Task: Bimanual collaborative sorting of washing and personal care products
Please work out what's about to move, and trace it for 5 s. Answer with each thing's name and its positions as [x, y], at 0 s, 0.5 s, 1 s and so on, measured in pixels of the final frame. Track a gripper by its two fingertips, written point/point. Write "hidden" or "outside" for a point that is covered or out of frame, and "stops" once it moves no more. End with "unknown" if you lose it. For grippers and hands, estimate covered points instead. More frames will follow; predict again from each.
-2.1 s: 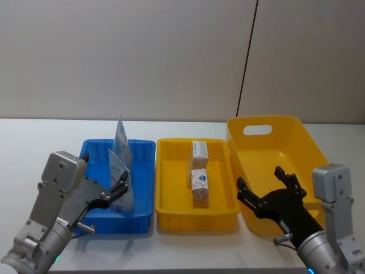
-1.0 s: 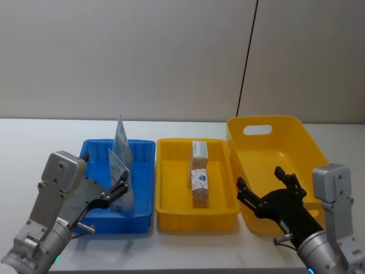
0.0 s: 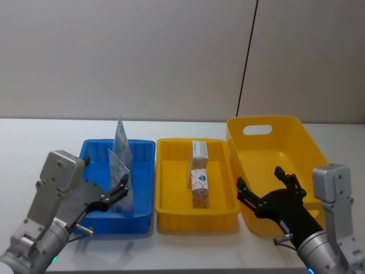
light blue tube with red logo: [121, 184] [121, 184] [121, 184] [121, 184] [121, 184] [121, 184] [120, 183] [117, 182] [116, 181] [113, 180] [111, 181]
robot's left gripper: [89, 159]/[125, 177] [94, 173]/[129, 190] [114, 176]/[148, 192] [117, 174]/[151, 188] [115, 178]/[149, 190] [111, 177]/[146, 185] [101, 181]/[135, 187] [106, 182]/[129, 186] [108, 183]/[125, 186] [102, 175]/[114, 178] [103, 176]/[110, 178]

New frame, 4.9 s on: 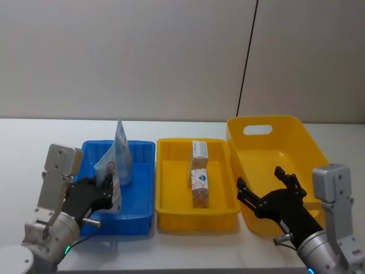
light blue tube with red logo: [109, 180] [116, 186] [112, 158] [121, 144] [131, 131] [149, 159] [164, 183] [167, 189] stops
robot's left gripper: [101, 174]/[108, 176] [109, 180]/[115, 182] [102, 147]/[109, 149] [100, 113]/[107, 115] [120, 119]/[127, 122] [149, 155]/[155, 158] [158, 170]/[164, 174] [161, 175]/[166, 179] stops
robot's right gripper: [239, 179]/[276, 168] [239, 179]/[276, 168] [239, 179]/[276, 168] [239, 179]/[276, 168] [239, 179]/[276, 168] [239, 179]/[276, 168] [236, 180]/[272, 168] [225, 192]/[258, 176] [207, 225]/[234, 202] [194, 234]/[219, 208] [174, 222]/[201, 195]

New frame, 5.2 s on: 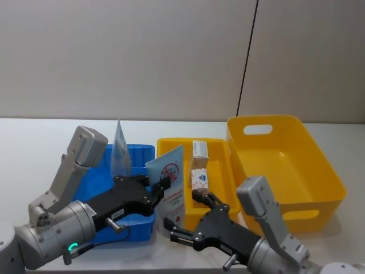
light blue tube with red logo: [168, 191] [168, 191] [168, 191] [168, 191] [172, 186] [192, 159] [236, 118] [285, 103] [312, 121] [312, 145] [299, 162]
robot's left gripper: [162, 177]/[167, 180] [162, 177]/[167, 180] [162, 177]/[167, 180] [162, 177]/[167, 180] [158, 172]/[175, 184] [152, 168]/[181, 189] stops
robot's right gripper: [165, 220]/[192, 193] [151, 215]/[180, 188] [150, 207]/[171, 188] [154, 202]/[165, 192] [161, 197]/[167, 192] [177, 171]/[183, 166] [223, 118]/[229, 115] [276, 100]/[283, 98] [304, 122]/[311, 121] [302, 151]/[309, 149] [288, 161]/[301, 159]

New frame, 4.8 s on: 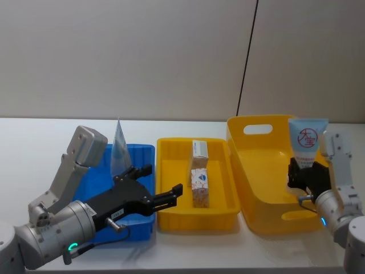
light blue tube with red logo: [304, 155] [293, 172] [291, 177] stops
robot's left gripper: [152, 168]/[181, 189] [152, 168]/[181, 189] [152, 168]/[181, 189] [152, 168]/[181, 189] [152, 168]/[181, 189] [149, 168]/[179, 188] [125, 164]/[157, 183] [101, 159]/[136, 178] [89, 156]/[125, 174] stops
robot's right gripper: [293, 159]/[301, 157] [280, 164]/[304, 160] [274, 165]/[308, 160] [274, 143]/[309, 138] [278, 115]/[315, 112] [278, 112]/[315, 109] [265, 135]/[302, 129] [247, 165]/[284, 155] [239, 179]/[276, 168] [239, 179]/[276, 168] [220, 175]/[256, 164]

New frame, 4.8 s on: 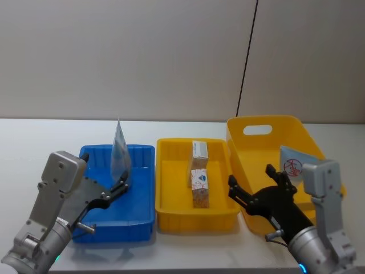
pink patterned soap box: [200, 188] [200, 188] [200, 188] [200, 188] [200, 188] [200, 188] [199, 188] [198, 186] [197, 171] [210, 137] [250, 122]
robot's right gripper: [230, 177]/[266, 165] [207, 175]/[242, 164] [193, 178]/[227, 168] [183, 182]/[216, 172] [183, 186]/[216, 176] [181, 189]/[214, 179] [187, 187]/[206, 181] [191, 186]/[202, 183] [190, 171]/[201, 168] [203, 137]/[214, 134] [249, 108]/[261, 107]

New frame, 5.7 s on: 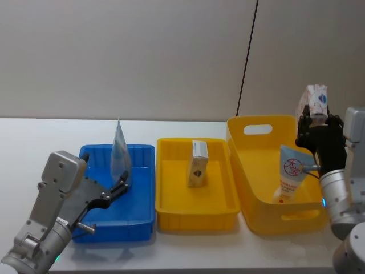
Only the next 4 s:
pink patterned soap box: [312, 107] [317, 115] [324, 122] [331, 128] [331, 142] [323, 144] [316, 168] [309, 192] [306, 202]
robot's right gripper: [308, 106]/[322, 106] [313, 114]/[326, 113] [320, 121]/[334, 120] [325, 129]/[338, 128] [326, 140]/[339, 140] [317, 141]/[330, 141] [310, 140]/[330, 140] [300, 141]/[338, 141] [298, 130]/[339, 130]

